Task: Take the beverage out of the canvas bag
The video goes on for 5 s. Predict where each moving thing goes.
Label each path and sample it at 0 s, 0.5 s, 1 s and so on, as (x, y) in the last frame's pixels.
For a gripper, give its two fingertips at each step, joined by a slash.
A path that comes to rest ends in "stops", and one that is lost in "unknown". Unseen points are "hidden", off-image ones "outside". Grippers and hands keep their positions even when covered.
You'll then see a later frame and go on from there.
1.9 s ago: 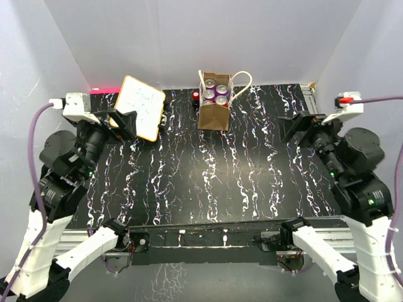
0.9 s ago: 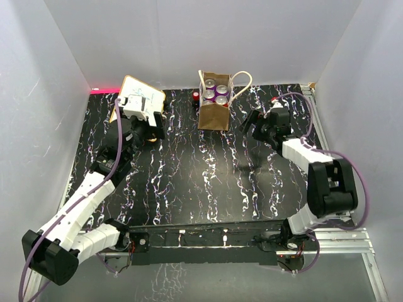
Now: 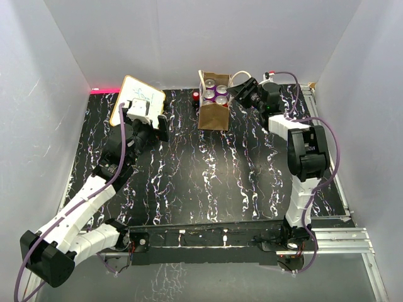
brown canvas bag: (215, 103) (215, 103) (213, 105) (209, 112) (204, 130) (200, 152) (200, 160) stops
red soda can: (220, 107) (220, 107) (219, 109) (212, 119) (206, 139) (202, 161) (203, 169) stops
purple soda can: (221, 97) (221, 97) (221, 99) (221, 110) (218, 132) (214, 154) (215, 160) stops
purple soda can: (209, 102) (209, 102) (209, 103) (208, 109) (207, 127) (201, 148) (200, 156) stops
purple soda can: (210, 91) (210, 91) (211, 92) (216, 100) (218, 121) (213, 142) (212, 147) (212, 148) (212, 148) (212, 148) hidden
red soda can: (207, 110) (207, 110) (206, 111) (199, 116) (194, 134) (188, 156) (188, 165) stops
robot's left gripper: (145, 114)/(169, 119) (145, 115)/(168, 119) (146, 115)/(169, 120) (146, 115)/(169, 120) (150, 118)/(173, 123) (165, 122)/(186, 127) (175, 129)/(193, 134) (172, 129)/(185, 133) (172, 129)/(182, 132) stops
robot's right gripper: (228, 90)/(233, 95) (229, 93)/(230, 94) (225, 97)/(226, 98) (215, 114)/(216, 114) (202, 142)/(203, 143) (196, 173)/(198, 173) (204, 181)/(205, 181) (217, 178)/(226, 183) (221, 179)/(240, 185) (229, 162)/(253, 165) (199, 151)/(222, 147)

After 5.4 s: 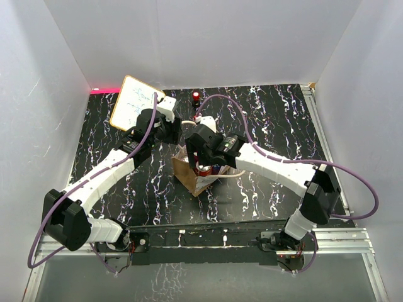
red soda can: (203, 171) (203, 171) hidden hidden (201, 166) (207, 158) (223, 142) hidden (268, 148) (264, 145) (261, 141)
robot's right gripper: (193, 162)/(213, 158) (194, 168)/(213, 164) (194, 173)/(213, 169) (195, 173)/(212, 170) (195, 164)/(212, 161) (199, 157)/(217, 156) (220, 138)/(238, 138) (252, 134)/(272, 137) (266, 148)/(283, 151) (258, 141)/(273, 144) (256, 139)/(271, 142)

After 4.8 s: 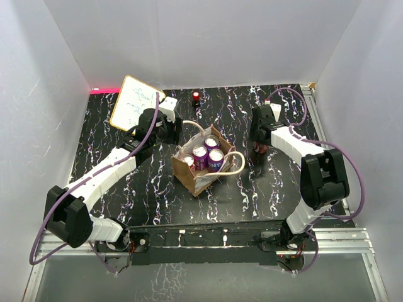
purple soda can: (215, 161) (215, 161) (215, 161) (215, 161) (215, 161) (215, 161) (215, 161) (215, 160) (215, 160) (220, 147) (226, 132)
robot's right gripper: (256, 139)/(271, 142) (252, 137)/(272, 142) (255, 139)/(277, 145) (243, 140)/(265, 141) (201, 146)/(218, 136) (207, 154)/(222, 143) (209, 159)/(224, 148) (209, 167)/(223, 156) (210, 166)/(222, 156) (210, 154)/(224, 145) (221, 136)/(239, 130)

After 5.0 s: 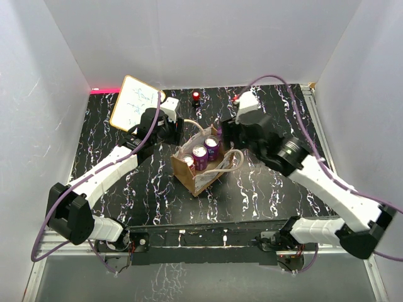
purple soda can: (227, 131) hidden (276, 162) (279, 155) (283, 148) (285, 145) (285, 145) hidden (285, 145) stops
robot's right gripper: (223, 135)/(241, 129) (254, 149)/(273, 151) (270, 159)/(287, 167) (280, 146)/(295, 154) (280, 143)/(295, 149) (279, 142)/(295, 148) (277, 131)/(298, 140) (262, 155)/(281, 164) (238, 130)/(256, 134) (191, 146)/(213, 145) (190, 150)/(212, 154)

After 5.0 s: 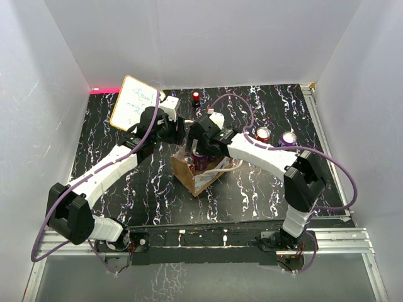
purple soda can: (200, 158) (200, 158) (201, 159) (201, 153) (210, 139) (223, 128) hidden (264, 158) (263, 156) stops
robot's right gripper: (190, 150)/(212, 154) (190, 152)/(211, 159) (195, 155)/(210, 160) (195, 146)/(210, 152) (200, 139)/(218, 142) (235, 120)/(256, 120) (265, 156)/(283, 159) (258, 154)/(275, 156) (257, 152)/(273, 155) (256, 150)/(272, 152) (253, 146)/(275, 148)

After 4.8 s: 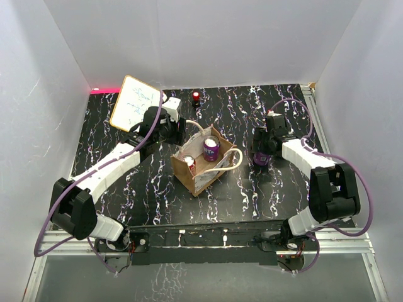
purple soda can: (212, 148) (212, 148) (212, 148) (212, 149) (212, 150) (211, 150) (211, 150) hidden (207, 144) (209, 139) (213, 131)
robot's right gripper: (255, 150)/(272, 152) (254, 145)/(276, 149) (251, 144)/(272, 148) (225, 123)/(245, 123) (197, 149)/(215, 147) (201, 152)/(219, 151) (203, 148)/(222, 149) (205, 147)/(220, 147) (203, 142)/(219, 142) (203, 139)/(220, 139) (218, 122)/(237, 121)

